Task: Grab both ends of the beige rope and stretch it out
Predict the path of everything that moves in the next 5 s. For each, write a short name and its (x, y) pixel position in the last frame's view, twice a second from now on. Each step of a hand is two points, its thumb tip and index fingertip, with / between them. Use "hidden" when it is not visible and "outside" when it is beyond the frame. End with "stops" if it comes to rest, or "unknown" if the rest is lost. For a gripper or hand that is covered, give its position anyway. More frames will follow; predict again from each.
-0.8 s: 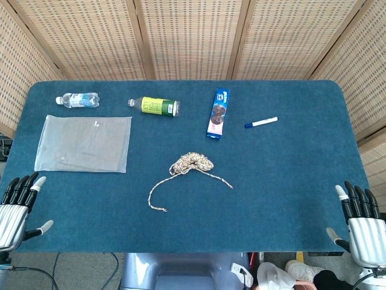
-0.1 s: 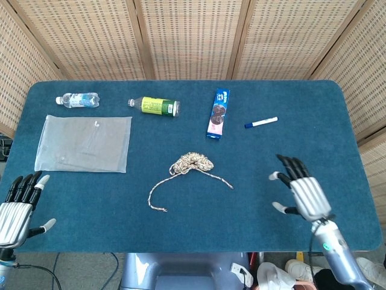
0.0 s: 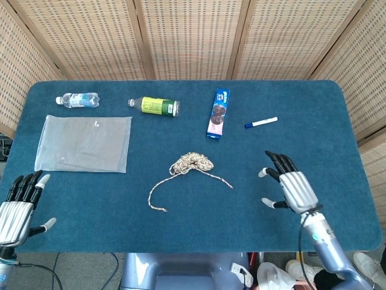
left robot hand: (55, 219)/(49, 175) (58, 219)/(55, 175) (58, 220)/(56, 176) (59, 220)/(57, 176) (60, 221)/(58, 176) (76, 214)/(82, 174) (101, 208)/(114, 176) (140, 208)/(149, 199) (150, 208)/(158, 201) (155, 207)/(161, 203) (157, 207)/(160, 204)
right robot hand: (262, 199)/(259, 176) (235, 186)/(233, 175) (227, 184)/(226, 174) (225, 187)/(224, 178) (226, 186)/(225, 181) (225, 185)/(224, 181) (224, 185)/(223, 181) (221, 187)/(220, 182) (219, 187)/(217, 183) stops

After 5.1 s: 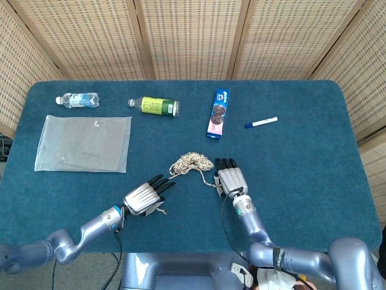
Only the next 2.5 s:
beige rope: (189, 168) (189, 168) (189, 166) (187, 164) (183, 168) (177, 173)
left robot hand: (157, 207)/(160, 204) (156, 205)/(159, 202) (131, 184)/(134, 181) (90, 158)/(95, 153) (69, 163)/(75, 149) (72, 169)/(81, 144)
right robot hand: (218, 188)/(217, 184) (218, 187)/(217, 182) (226, 181)/(225, 177) (253, 169)/(251, 165) (280, 170)/(278, 166) (277, 179)/(272, 153)

